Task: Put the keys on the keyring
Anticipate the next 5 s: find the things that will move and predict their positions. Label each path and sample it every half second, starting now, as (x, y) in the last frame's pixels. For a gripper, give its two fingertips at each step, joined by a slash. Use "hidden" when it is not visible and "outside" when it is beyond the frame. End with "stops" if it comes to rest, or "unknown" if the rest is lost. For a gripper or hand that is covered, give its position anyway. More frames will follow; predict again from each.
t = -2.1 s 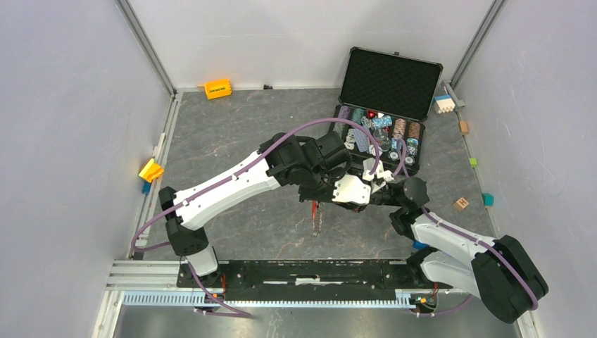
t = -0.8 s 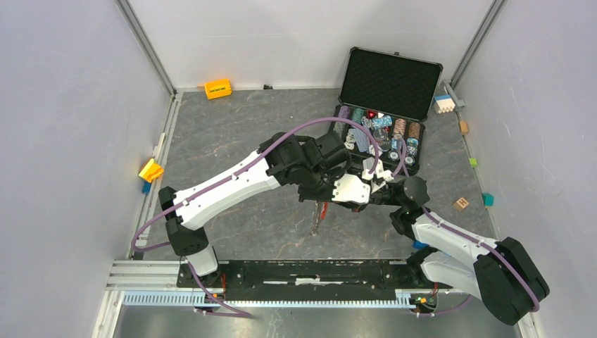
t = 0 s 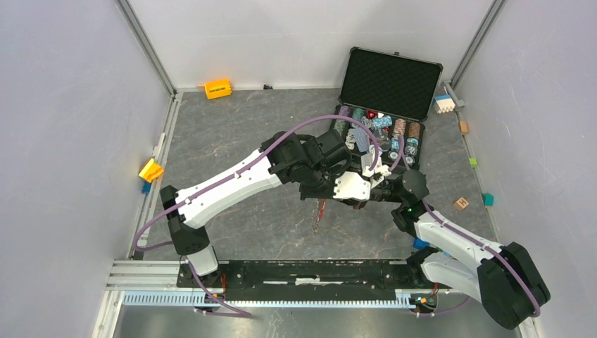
metal keyring holder with red handle: (320, 209) (325, 206) (327, 204) (329, 204) (330, 204) (330, 204) (329, 204) (328, 204) (329, 206) stops

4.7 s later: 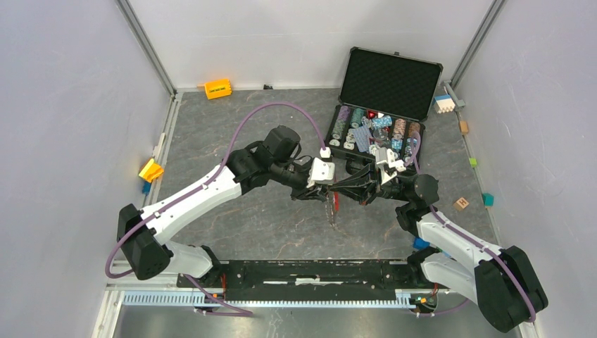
metal keyring holder with red handle: (332, 205) (333, 204) (332, 204) (330, 203) (327, 202) (326, 194) (324, 186) (309, 191) (300, 201) stops
robot's left gripper: (328, 193)/(327, 199) (328, 196)/(328, 196) (326, 196)/(326, 196) (321, 190)/(321, 190) (319, 189)/(319, 189) (320, 178)/(320, 178) (324, 172)/(324, 172) (287, 184)/(287, 184) (270, 212)/(270, 212) (264, 217)/(268, 224) (259, 186)/(269, 206)
robot's right gripper: (329, 185)/(329, 185) (329, 185)/(329, 185) (329, 186)/(329, 186) (329, 186)/(329, 186) (329, 186)/(329, 186) (330, 186)/(332, 177) (342, 173)/(346, 164) (344, 172)/(348, 164) (344, 172)/(348, 164) (343, 172)/(348, 164) (347, 162)/(360, 145)

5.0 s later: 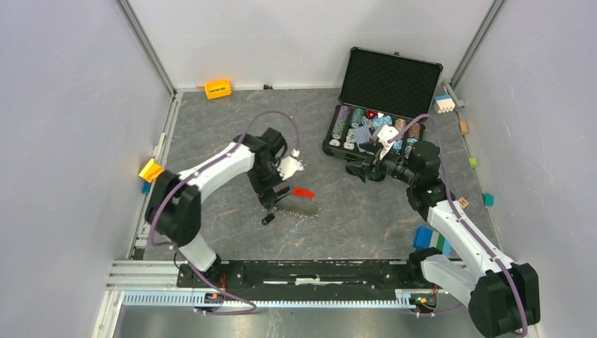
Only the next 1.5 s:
robot's left gripper: (259, 189)/(269, 209) (236, 153)/(257, 169) (219, 145)/(246, 157) (210, 144)/(239, 154)
robot's right gripper: (347, 162)/(359, 146) (363, 160)/(384, 141) (372, 164)/(397, 146) (377, 162)/(402, 146)

